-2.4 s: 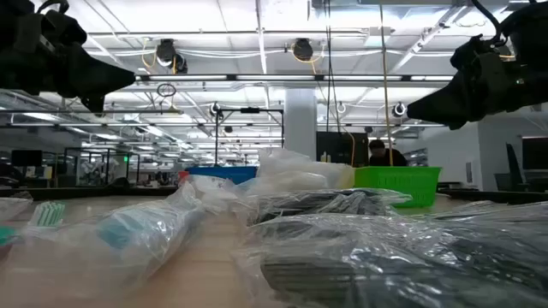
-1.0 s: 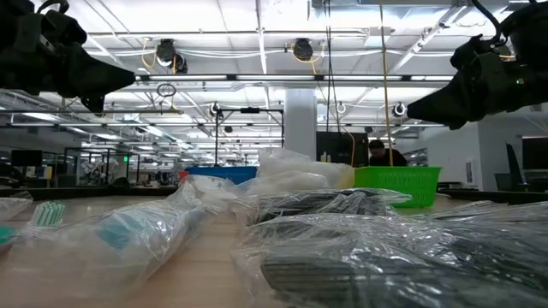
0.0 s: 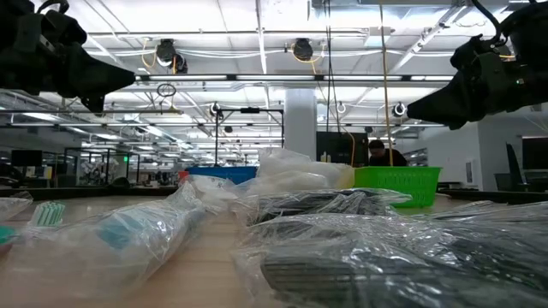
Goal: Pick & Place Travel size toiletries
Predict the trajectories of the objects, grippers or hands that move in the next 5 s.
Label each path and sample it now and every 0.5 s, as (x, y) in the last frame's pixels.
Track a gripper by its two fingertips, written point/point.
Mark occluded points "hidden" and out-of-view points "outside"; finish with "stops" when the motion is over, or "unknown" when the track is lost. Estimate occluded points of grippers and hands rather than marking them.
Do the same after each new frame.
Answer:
black comb in clear wrapper: (522, 210) (522, 210) (522, 210) (522, 210) (522, 210) (522, 210) (522, 210) (531, 180) (435, 69) (358, 67) (308, 57)
robot's left gripper: (136, 78)/(135, 76) (136, 78)/(135, 76) (136, 78)/(135, 77) (136, 78)/(135, 76) (136, 78)/(135, 76) (136, 78)/(135, 76) (136, 78)/(135, 76) (136, 79)/(135, 76) (141, 85)/(141, 83) (161, 78)/(160, 58) (220, 56)/(223, 44)
robot's right gripper: (410, 113)/(408, 118) (410, 113)/(408, 118) (407, 90)/(405, 100) outside (523, 9)/(470, 55) outside outside outside (424, 70)/(423, 71) (326, 63)/(327, 64) (309, 71)/(309, 73)

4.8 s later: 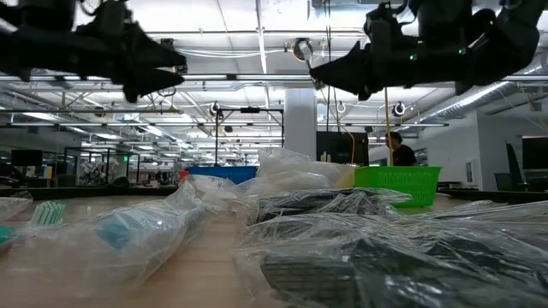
black comb in clear wrapper: (312, 66) (303, 43) (304, 42) (304, 42) (281, 46) (234, 96) (209, 149) (208, 162) hidden hidden hidden
robot's left gripper: (191, 75)/(192, 58) (267, 46)/(270, 34) (312, 37)/(314, 23) (311, 24)/(311, 22) (292, 19)/(292, 19) (234, 108)/(234, 108) (217, 151)/(218, 151) (213, 160)/(218, 160) (212, 144)/(225, 144) (220, 71)/(229, 64) (237, 54)/(233, 34)
robot's right gripper: (312, 72)/(312, 73) (304, 49)/(304, 51) (303, 48)/(303, 50) (304, 46)/(303, 48) (303, 67)/(305, 74) (322, 64)/(328, 76) (327, 55)/(331, 66) (327, 55)/(331, 66) (329, 49)/(332, 57) (381, 58)/(369, 70) (486, 193)/(442, 184)

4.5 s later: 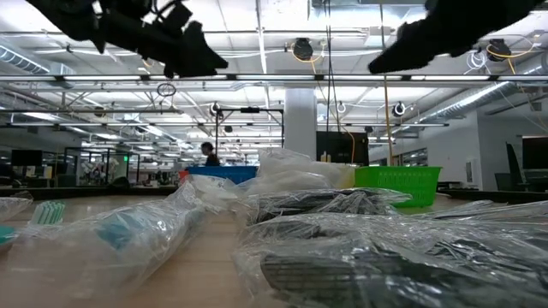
black comb in clear wrapper: (488, 213) (489, 214) (491, 215) (475, 185) (406, 121) (346, 72) (346, 64) (345, 56) (344, 48) (340, 43) (292, 58)
robot's left gripper: (220, 71)/(229, 64) (237, 54)/(233, 34) (240, 33)/(226, 7) (240, 35)/(228, 9) (264, 30)/outside (316, 59)/(328, 25) (324, 52)/(341, 23) (326, 57)/(342, 25) (329, 52)/(338, 32) (333, 41)/(333, 40) (283, 38)/(283, 38)
robot's right gripper: (381, 58)/(369, 70) (486, 193)/(442, 184) (505, 246)/(464, 234) (493, 213)/(482, 212) (371, 98)/(370, 96) (346, 80)/(347, 77) (347, 51)/(349, 49) (348, 51)/(349, 48) (348, 51)/(349, 49) (347, 53)/(351, 49) (361, 5)/(374, 15)

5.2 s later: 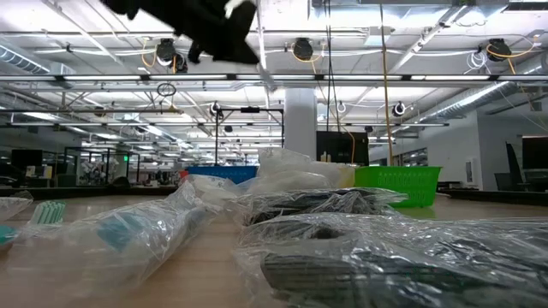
black comb in clear wrapper: (262, 70) (229, 112) (203, 145) (207, 146) hidden hidden hidden hidden hidden hidden hidden
black comb in clear wrapper: (501, 228) (501, 228) (501, 228) (501, 228) (501, 228) (501, 228) (501, 228) (493, 210) (486, 192) (453, 149) (357, 56)
robot's left gripper: (257, 65)/(257, 65) (216, 128)/(217, 128) (204, 141)/(205, 141) (206, 142)/(211, 140) (212, 134)/(222, 130) (244, 71)/(248, 66) (241, 56)/(246, 49) (240, 56)/(245, 49) (240, 58)/(244, 51) (240, 58)/(245, 48) (267, 46)/(269, 31)
robot's right gripper: outside outside outside outside outside/(414, 0) outside/(403, 17) outside/(526, 241) outside outside (444, 130)/(441, 129) (354, 86)/(355, 85)

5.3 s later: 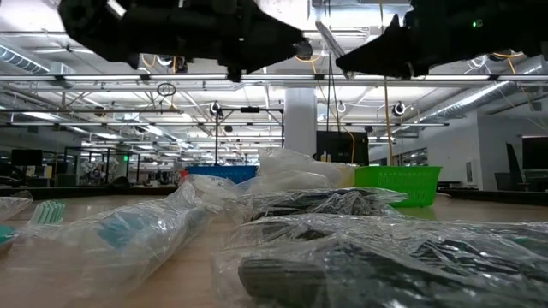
black comb in clear wrapper: (336, 50) (339, 36) (340, 27) (342, 17) (301, 38) (241, 96) (226, 116) (212, 137) hidden hidden hidden
robot's left gripper: (302, 48)/(307, 35) (343, 16)/outside (342, 15)/outside outside (305, 21)/(306, 20) (245, 98)/(247, 97) (223, 128)/(225, 128) (217, 139)/(218, 139) (212, 140)/(214, 140) (203, 141)/(213, 139) (202, 140)/(215, 138)
robot's right gripper: (338, 63)/(339, 64) (339, 49)/(339, 50) (339, 27)/(339, 30) (339, 27)/(339, 33) (372, 20)/(378, 36) (399, 3)/(398, 24) stops

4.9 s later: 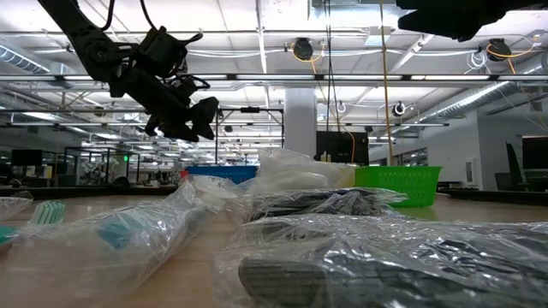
small shiny toiletry packet: hidden hidden hidden (395, 210) (445, 208) (460, 209) (456, 209) (435, 211) (400, 213) (401, 213) (409, 212)
robot's left gripper: (202, 140)/(215, 138) (246, 102)/(251, 92) (251, 84)/(259, 77) (250, 84)/(257, 78) (248, 90)/(256, 85) (247, 94)/(255, 89) stops
robot's right gripper: (397, 3)/(397, 24) outside/(394, 26) (362, 100)/(359, 115) (359, 205)/(381, 205) (410, 208)/(427, 201) (425, 193)/(441, 190) (467, 198)/(487, 193) (429, 214)/(449, 217) (372, 185)/(388, 199) (370, 225)/(383, 230) (404, 227)/(416, 228)

